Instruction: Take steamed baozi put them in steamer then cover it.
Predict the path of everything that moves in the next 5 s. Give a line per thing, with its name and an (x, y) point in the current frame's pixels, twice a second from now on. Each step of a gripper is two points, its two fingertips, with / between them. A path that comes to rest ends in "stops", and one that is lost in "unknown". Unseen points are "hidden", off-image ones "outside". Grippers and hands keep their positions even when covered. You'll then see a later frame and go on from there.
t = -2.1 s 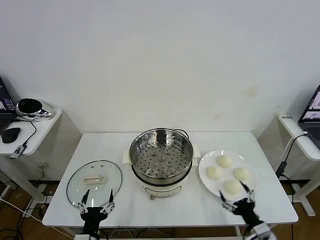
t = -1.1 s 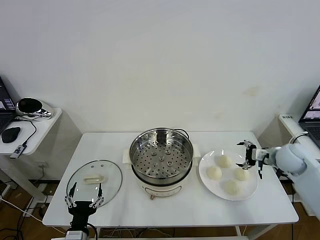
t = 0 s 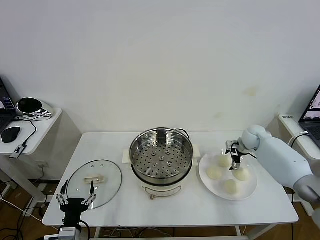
white baozi: (225, 161) (225, 161) (225, 156) (218, 138) (192, 128) (167, 138) (162, 142) stops
left gripper: (68, 179)/(93, 181) (67, 179)/(92, 179) (69, 177)/(93, 178) (70, 174)/(95, 176) (67, 172)/(91, 173) (62, 173)/(87, 174) (62, 173)/(87, 174) (61, 174)/(86, 175) (58, 172)/(85, 172) (56, 171)/(83, 171) (54, 170)/(81, 170)
right gripper: (230, 170)/(225, 154) (226, 168)/(223, 155) (226, 161)/(224, 150) (221, 143)/(217, 131) (196, 133)/(189, 121) (174, 141)/(162, 133) (169, 145)/(155, 137) (173, 142)/(152, 134) (190, 136)/(173, 123) (208, 152)/(195, 137) (226, 168)/(218, 151)

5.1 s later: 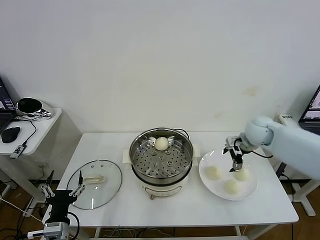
white baozi: (214, 173) (214, 173) (214, 173) (214, 170) (218, 145) (182, 133) (153, 144) (147, 149) (145, 152) stops
right gripper: (230, 172)/(223, 154) (222, 176)/(217, 159) (217, 180)/(211, 164) (217, 176)/(213, 163) (222, 151)/(218, 136) (186, 140)/(183, 125) (158, 150)/(154, 137) (162, 152)/(157, 137) (173, 151)/(166, 133) (201, 163)/(193, 143) (235, 181)/(226, 162)

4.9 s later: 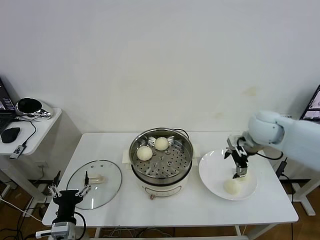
white baozi: (232, 187) (232, 187) (232, 187) (233, 185) (231, 166) (207, 144) (182, 146) (166, 161) (159, 168) stops
left gripper: (60, 170)/(86, 170) (57, 172)/(84, 172) (56, 173)/(83, 173) (56, 171)/(83, 171) (56, 169)/(84, 169) (55, 168)/(82, 168) (53, 168)/(80, 168) (50, 169)/(78, 168) (49, 168)/(77, 167) (49, 166)/(77, 166) (52, 167)/(79, 167)
right gripper: (233, 178)/(225, 158) (238, 190)/(230, 171) (238, 195)/(231, 178) (237, 192)/(231, 179) (234, 173)/(229, 160) (211, 150)/(205, 137) (188, 151)/(179, 139) (173, 163)/(160, 155) (173, 162)/(156, 153) (185, 155)/(166, 144) (213, 165)/(198, 151)

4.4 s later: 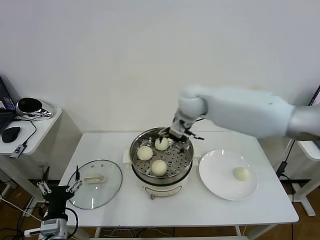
white baozi: (241, 173) (241, 173) (241, 173) (241, 173) (241, 173) (242, 171) (238, 156) (218, 146) (191, 146) (176, 149) (175, 153)
left gripper: (49, 166)/(77, 166) (51, 167)/(79, 167) (54, 168)/(81, 168) (55, 169)/(82, 169) (54, 169)/(81, 169) (53, 168)/(81, 168) (56, 167)/(83, 167) (57, 166)/(84, 166) (55, 166)/(82, 166) stops
right gripper: (180, 152)/(159, 142) (207, 163)/(192, 150) (234, 173)/(224, 157) (249, 180)/(243, 163) (246, 182)/(240, 166) (246, 178)/(241, 165) (240, 162)/(237, 149) (222, 152)/(218, 139) (196, 152)/(193, 140) (181, 155)/(177, 143) (179, 160)/(175, 145)

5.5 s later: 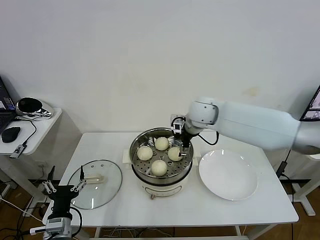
glass lid with cream handle: (94, 185) (94, 185) (94, 185) (94, 185) (94, 185) (94, 185) (94, 185) (94, 184) (92, 182) (97, 171) (101, 160)
left gripper: (54, 166)/(82, 165) (58, 168)/(84, 169) (62, 170)/(87, 173) (67, 173)/(89, 178) (79, 173)/(88, 185) (88, 168)/(91, 180) (91, 163)/(93, 178) (91, 163)/(91, 178) (90, 165)/(89, 173) (93, 152)/(92, 161) (95, 140)/(94, 149)
right gripper: (182, 157)/(176, 140) (201, 153)/(206, 140) (220, 149)/(236, 141) (244, 150)/(269, 146) (278, 167)/(307, 169) (287, 174)/(316, 179) (289, 178)/(319, 184) (286, 180)/(316, 185) (282, 181)/(311, 185) (275, 180)/(303, 184) (267, 180)/(296, 184)

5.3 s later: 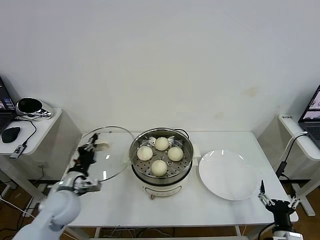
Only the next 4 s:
glass lid with cream handle: (104, 154) (134, 151) (155, 152) (161, 153) stops
left gripper: (97, 133)/(95, 142) (129, 129)/(128, 138) (150, 129)/(149, 138) (157, 131)/(157, 139) (158, 132)/(158, 140) (158, 130)/(157, 143) (153, 131)/(155, 147) (125, 147)/(140, 160) (101, 179)/(123, 184)
right gripper: (262, 179)/(291, 183) (253, 179)/(280, 181) (249, 180)/(274, 181) (248, 180)/(273, 181) (248, 181)/(273, 182) (247, 181)/(272, 182) (246, 182)/(271, 183) (243, 185)/(267, 184) (232, 192)/(254, 190)

